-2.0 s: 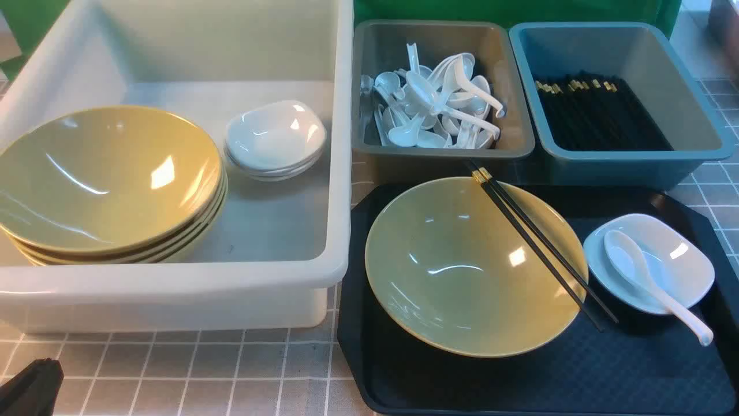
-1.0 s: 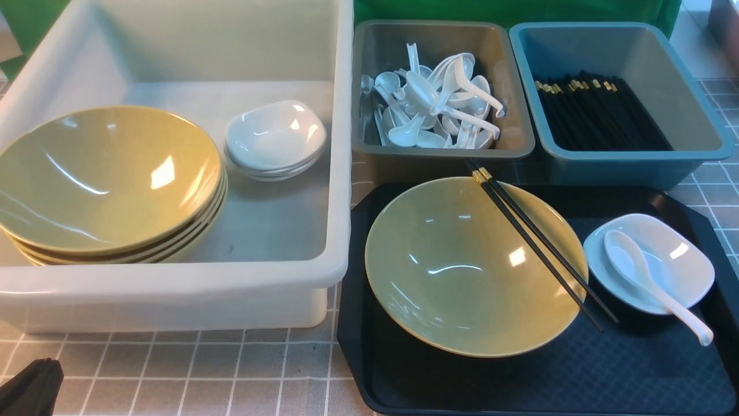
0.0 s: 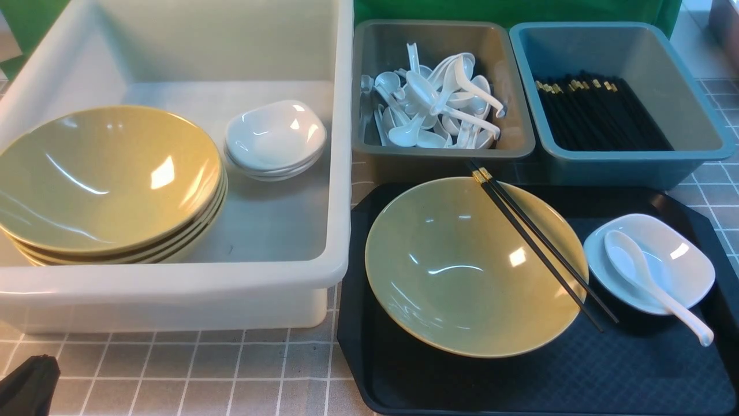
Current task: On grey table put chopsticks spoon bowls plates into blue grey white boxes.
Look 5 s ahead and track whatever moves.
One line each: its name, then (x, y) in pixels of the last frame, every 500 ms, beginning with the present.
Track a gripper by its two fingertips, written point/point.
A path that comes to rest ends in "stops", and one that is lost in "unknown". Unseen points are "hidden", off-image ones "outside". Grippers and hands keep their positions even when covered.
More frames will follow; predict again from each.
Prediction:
pair of black chopsticks: (543, 247) (543, 247) (543, 247) (543, 247) (543, 247) (543, 247) (543, 247) (545, 245) (552, 162) (582, 65) (593, 79)
robot's left gripper: (46, 372)/(46, 372) (73, 362)/(73, 362) (90, 340)/(90, 340) (90, 260)/(90, 260) (182, 293)/(182, 293) (301, 275)/(301, 275) (300, 268)/(300, 268) (298, 268)/(298, 268) (323, 244)/(323, 244) (448, 120)/(448, 120) (442, 120)/(442, 120)
robot's right gripper: outside outside outside outside (687, 220)/(687, 220) (532, 186)/(550, 173) (493, 220)/(524, 197) (499, 212)/(510, 204) (507, 170)/(515, 164) outside (580, 54)/(614, 52)

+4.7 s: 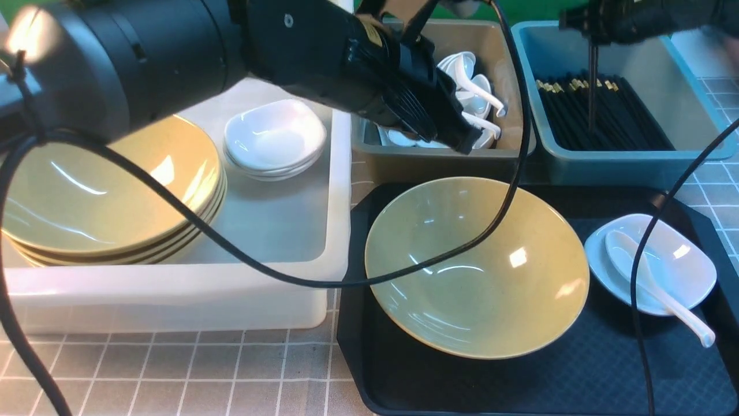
pair of black chopsticks: (592, 69) (594, 85) (595, 100) (596, 116) stops
white soup spoon: (655, 285) (655, 285) (655, 285) (655, 285) (654, 271) (654, 183) (518, 60) (469, 82) (462, 104) stops
robot's left gripper: (450, 115)/(450, 115) (415, 102)/(415, 102) (306, 254)/(306, 254) (314, 255)/(314, 255) (315, 250)/(315, 250) (265, 237)/(265, 237) (286, 214)/(286, 214) (266, 172)/(266, 172) (424, 139)/(440, 152) (389, 192)/(416, 223) (393, 217)/(417, 241)
robot's right gripper: (580, 1)/(592, 1) (612, 57)/(655, 49) (673, 173)/(716, 161) (627, 248)/(664, 238) (614, 257)/(636, 251) (632, 174)/(649, 169) outside (443, 1)/outside outside (707, 148)/(723, 136) (695, 150)/(711, 139)

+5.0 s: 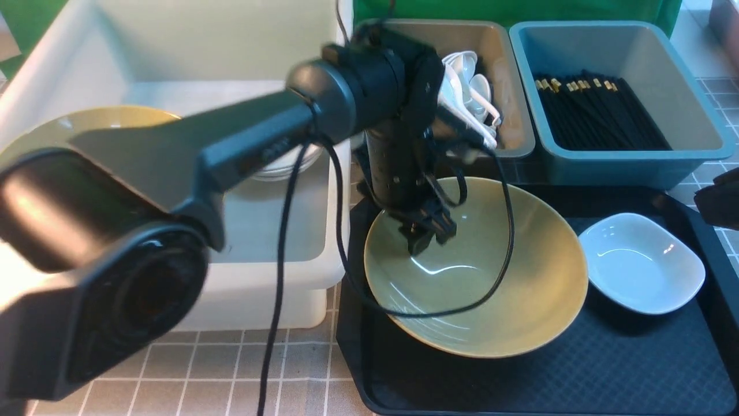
large yellow-green bowl: (476, 267) (325, 186) (175, 106) (118, 144) (100, 169) stops
small white dish: (641, 263) (641, 263) (641, 263) (641, 263) (641, 263) (641, 263) (641, 263) (641, 263) (519, 181) (378, 86) (271, 38)
robot's left gripper: (393, 222)/(416, 245) (417, 183)/(418, 184) (124, 53)/(126, 54) outside outside/(13, 181) (7, 40)/(72, 43) (502, 203)/(539, 230) (572, 226)/(608, 248) (604, 260)/(613, 265) (485, 71)/(486, 73) (205, 6)/(206, 7)
robot's right gripper: (695, 150)/(711, 139) (674, 146)/(689, 136) (510, 84)/(510, 83) (472, 108)/(472, 107) (474, 107)/(475, 106) (544, 69)/(545, 68) outside outside outside outside (632, 152)/(634, 150)

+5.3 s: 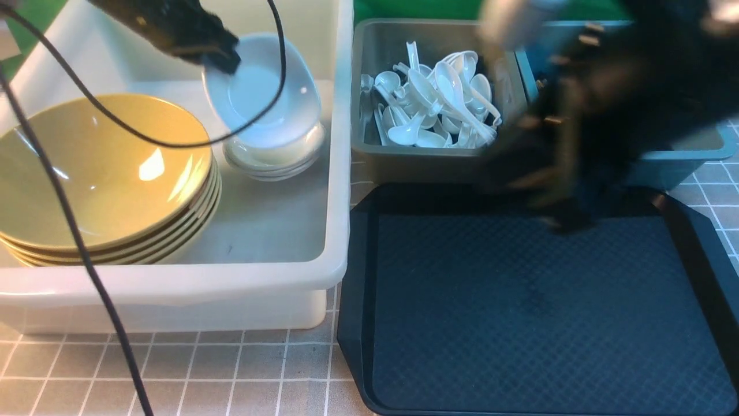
small white dish: (262, 91) (263, 114) (269, 124) (274, 132) stops
robot's left gripper: (235, 70)/(236, 71) (236, 93)/(250, 99) (204, 46)/(242, 63) outside (19, 211)/(19, 211) outside outside stops
robot's right gripper: (441, 123)/(443, 121) (371, 74)/(373, 71) (384, 80)/(386, 77) (490, 32)/(494, 27) (621, 141)/(626, 135) (707, 187)/(713, 178) (706, 187)/(714, 177) outside outside outside outside

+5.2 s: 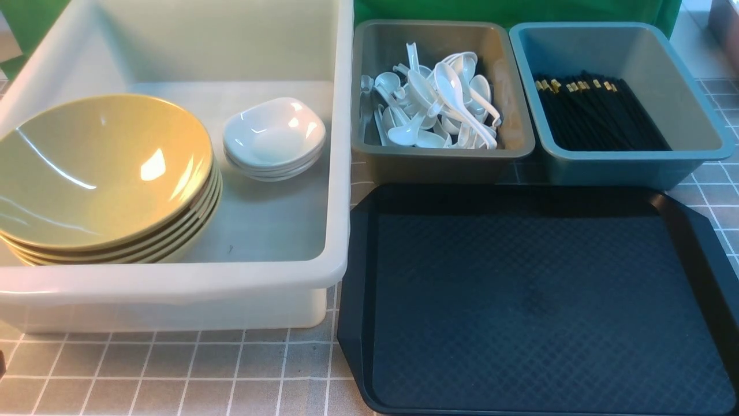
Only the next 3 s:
robot's left gripper: outside outside outside (37, 377)/(37, 377) stops

